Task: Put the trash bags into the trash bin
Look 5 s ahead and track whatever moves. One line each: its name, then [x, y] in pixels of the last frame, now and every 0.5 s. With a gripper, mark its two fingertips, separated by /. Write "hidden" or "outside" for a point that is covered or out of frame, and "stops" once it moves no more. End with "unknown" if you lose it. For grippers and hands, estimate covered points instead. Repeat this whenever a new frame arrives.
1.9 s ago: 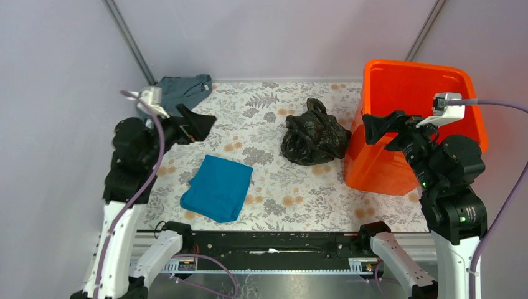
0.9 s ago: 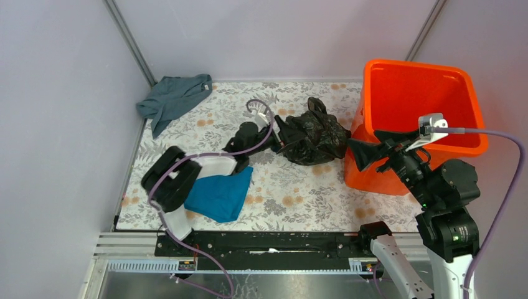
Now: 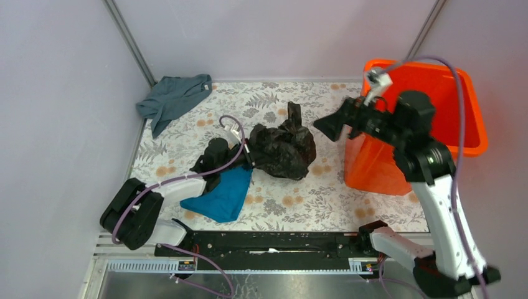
black trash bag: [283, 149] [275, 161] [276, 162] [276, 164] [276, 162] [276, 162] [273, 158] [271, 156] [270, 157] [270, 156] [270, 139]
robot's left gripper: [273, 158]/[273, 158] [260, 176]/[260, 176] [258, 185]/[260, 184] [244, 181]/[257, 178] [242, 170]/[253, 166] [248, 167]/[249, 167] [251, 175]/[251, 175] [251, 163]/[251, 163] [247, 172]/[247, 172] [248, 174]/[248, 174] [245, 161]/[245, 161]
robot's right gripper: [313, 122]/[331, 115] [271, 150]/[288, 144] [262, 169]/[273, 164] [271, 172]/[274, 170] [267, 170]/[287, 161] [265, 196]/[279, 186] [258, 152]/[259, 152] [254, 167]/[271, 162] [274, 150]/[300, 141] [295, 122]/[317, 116] [297, 115]/[297, 115]

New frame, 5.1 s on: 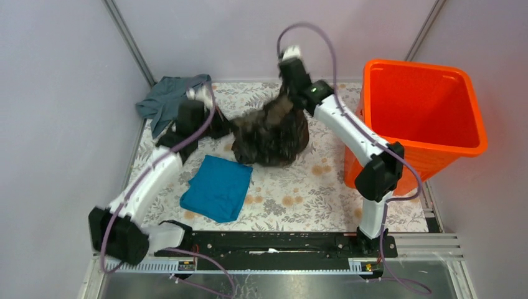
black trash bag: [271, 134] [286, 67] [264, 109] [276, 92] [266, 110] [250, 76] [268, 89] [262, 130] [264, 147] [268, 149] [266, 150]
robot's left gripper: [238, 126]/[238, 126] [208, 94]/[208, 94] [213, 108]/[213, 108] [196, 120]/[196, 120] [184, 53]/[184, 53] [196, 130]/[196, 130] [187, 67]/[187, 67] [192, 131]/[192, 131] [200, 97]/[200, 97] [274, 103]/[274, 103] [275, 105]/[275, 105]
robot's right gripper: [299, 87]/[299, 87] [365, 63]/[365, 63] [321, 84]/[321, 84] [342, 102]/[342, 102] [340, 51]/[340, 51] [321, 116]/[321, 116] [355, 80]/[355, 80] [324, 123]/[324, 123] [344, 113]/[344, 113] [287, 106]/[287, 106] [274, 120]/[282, 118]

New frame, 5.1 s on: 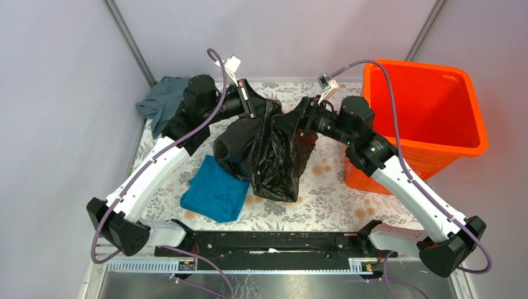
black trash bag: [266, 150] [267, 152] [269, 153] [272, 153] [278, 151] [310, 113] [367, 57] [435, 54] [449, 72] [448, 78] [419, 84]
robot's left gripper: [278, 106]/[278, 106] [284, 111]/[284, 111] [292, 108]/[292, 108] [302, 110]/[302, 110] [285, 110]/[296, 112] [227, 116]/[246, 125] [227, 125]/[249, 132] [241, 127]/[261, 133] [262, 131]/[280, 134] [282, 132]/[295, 132] [332, 126]/[342, 123]
robot's right gripper: [272, 121]/[283, 118] [273, 128]/[288, 121] [275, 129]/[289, 122] [271, 124]/[281, 121] [285, 120]/[285, 120] [306, 79]/[306, 79] outside outside outside [518, 39]/[518, 39] [431, 36]/[431, 36]

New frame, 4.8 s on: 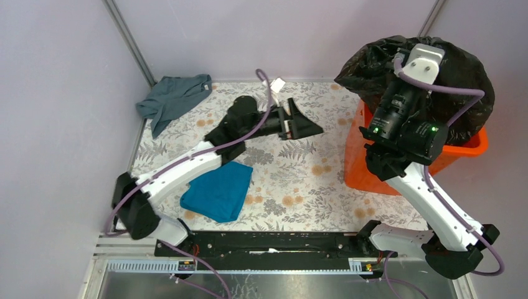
black trash bag: [421, 87] [414, 79] [419, 84] [419, 87] [405, 90] [358, 91] [324, 98] [325, 110] [337, 108] [337, 107] [325, 110]
orange trash bin: [411, 125] [411, 125] [411, 125] [411, 125] [397, 125] [348, 120] [327, 120] stops
robot's left gripper: [312, 130]/[323, 129] [356, 126]/[362, 121] [370, 135]/[374, 131] [372, 129]/[374, 127] [361, 126]/[364, 124] [296, 127]/[299, 125] [279, 136]/[283, 135] [236, 109]/[254, 122] [276, 104]/[291, 114] [289, 106]/[290, 108] [265, 102]/[265, 102]
robot's right gripper: [430, 41]/[430, 41] [463, 38]/[463, 38] [472, 46]/[472, 46] [465, 54]/[466, 54] [449, 54]/[449, 54] [376, 45]/[376, 45] [354, 64]/[354, 64] [346, 82]/[346, 82] [370, 76]/[370, 76] [370, 76]/[370, 76] [374, 107]/[399, 110]

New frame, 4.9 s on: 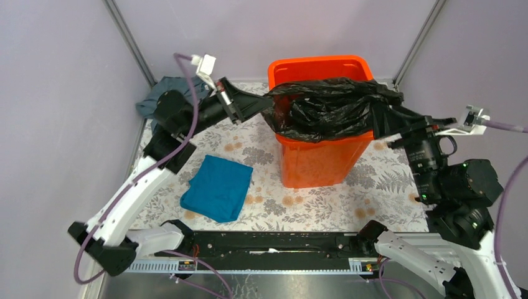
black trash bag: [327, 108] [317, 123] [307, 128] [307, 130] [305, 128] [301, 122] [300, 120] [300, 120] [301, 120] [305, 118] [322, 114]
robot's left gripper: [273, 100]/[273, 100] [251, 110]/[251, 110] [243, 124]/[243, 124] [244, 128]/[244, 128] [244, 130]/[244, 130] [252, 137]/[252, 137] [253, 136]/[253, 136] [254, 138]/[254, 138] [255, 138]/[255, 138] [258, 137]/[258, 137] [262, 136]/[262, 136]
robot's right gripper: [371, 100]/[392, 103] [386, 148]/[414, 136] [354, 171]/[376, 155] [364, 132]/[387, 124] [325, 93]/[329, 93] [273, 49]/[288, 45] [290, 74]/[319, 63] [270, 127]/[297, 109] [287, 118]/[304, 107] [332, 98]/[338, 96] [403, 85]/[415, 87]

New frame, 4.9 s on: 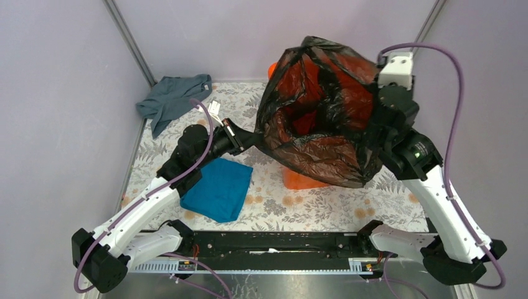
black trash bag: [322, 114] [324, 113] [331, 112] [328, 99] [329, 93] [329, 97] [332, 99] [330, 100] [328, 100] stops
robot's left gripper: [262, 136]/[262, 136] [264, 134]/[264, 134] [265, 136]/[265, 136] [265, 123]/[265, 123] [267, 120]/[267, 120] [270, 134]/[270, 134] [267, 137]/[272, 136] [254, 121]/[267, 121] [236, 120]/[255, 120] [252, 84]/[267, 83] [261, 68]/[274, 67]
robot's right gripper: [395, 87]/[407, 88] [381, 90]/[416, 92] [397, 124]/[427, 128] [405, 108]/[405, 108] [401, 100]/[402, 100] [402, 109]/[410, 112] [399, 131]/[426, 142] [379, 141]/[389, 146] [374, 146]/[395, 155] [369, 86]/[402, 88] [355, 53]/[384, 47]

